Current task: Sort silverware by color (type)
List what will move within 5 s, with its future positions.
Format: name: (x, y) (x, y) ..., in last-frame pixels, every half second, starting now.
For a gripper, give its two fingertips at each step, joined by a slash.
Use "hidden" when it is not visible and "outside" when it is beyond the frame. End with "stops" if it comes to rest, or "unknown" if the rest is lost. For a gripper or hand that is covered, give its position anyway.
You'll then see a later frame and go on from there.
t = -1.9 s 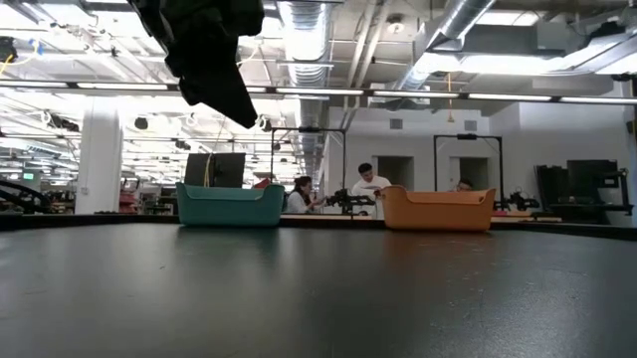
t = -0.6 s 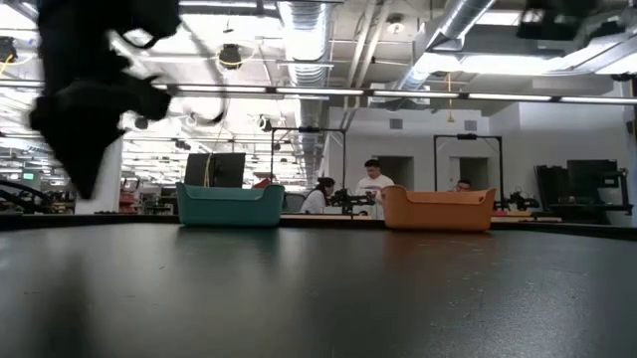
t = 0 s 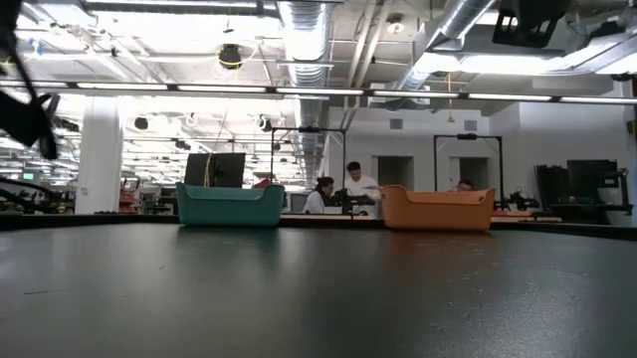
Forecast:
metal spoon: hidden hidden hidden hidden hidden (230, 148) (369, 110) (415, 145) (420, 158) (422, 164) hidden
robot's left gripper: outside outside outside outside outside (264, 135)/(264, 135) (363, 74)/(363, 74) (420, 140)/(420, 140) (421, 148)/(421, 148) (418, 149)/(422, 150) (410, 127)/(415, 125)
robot's right gripper: outside/(528, 25) outside/(512, 18) outside/(503, 23) outside/(514, 16) outside/(495, 13) (473, 30)/(474, 40) (454, 41)/(459, 48) (453, 50)/(461, 57) stops

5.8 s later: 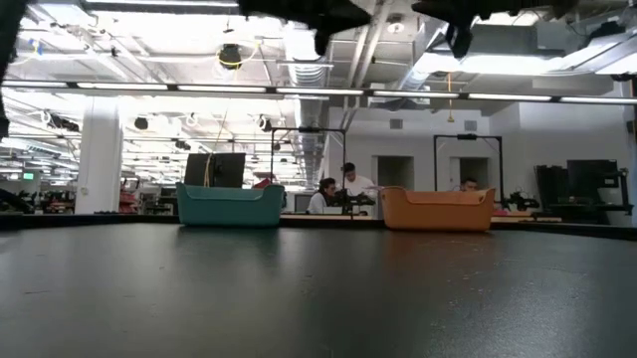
robot's left gripper: (373, 25)/(373, 25) (280, 21)/(280, 21) (223, 18)/(223, 18) (194, 21)/(194, 21) (175, 25)/(175, 25) (163, 40)/(163, 40) (167, 64)/(167, 64) (160, 81)/(160, 81) (161, 101)/(161, 101) stops
robot's right gripper: outside/(412, 5) (409, 32)/(408, 33) outside outside outside (536, 18)/(536, 18) (535, 40)/(533, 41) (535, 50)/(532, 52) (534, 65)/(530, 68) stops

